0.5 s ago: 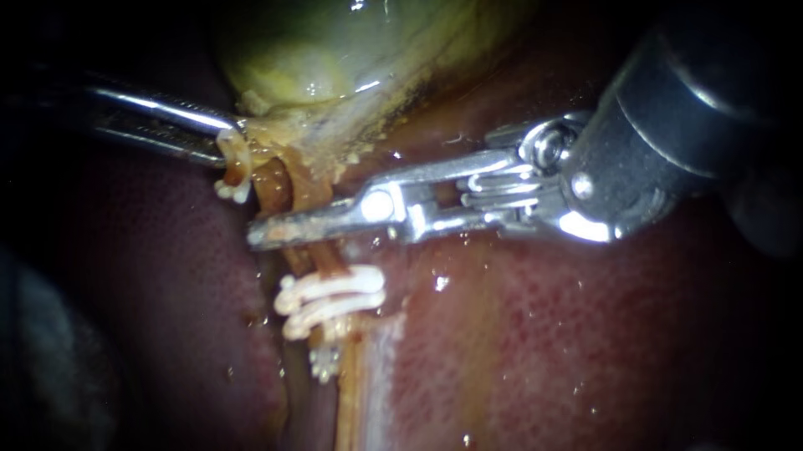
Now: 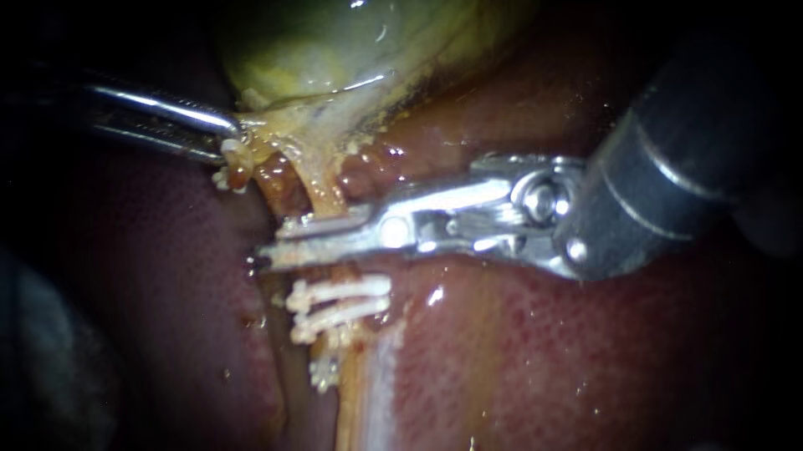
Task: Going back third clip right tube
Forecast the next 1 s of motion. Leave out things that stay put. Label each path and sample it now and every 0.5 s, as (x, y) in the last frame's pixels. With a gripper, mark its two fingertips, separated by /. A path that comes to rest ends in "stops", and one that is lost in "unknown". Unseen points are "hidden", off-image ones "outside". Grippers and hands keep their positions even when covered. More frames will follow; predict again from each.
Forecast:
right gripper: (261, 249)/(257, 263) (360, 204)/(345, 276) (460, 223)/(458, 306)

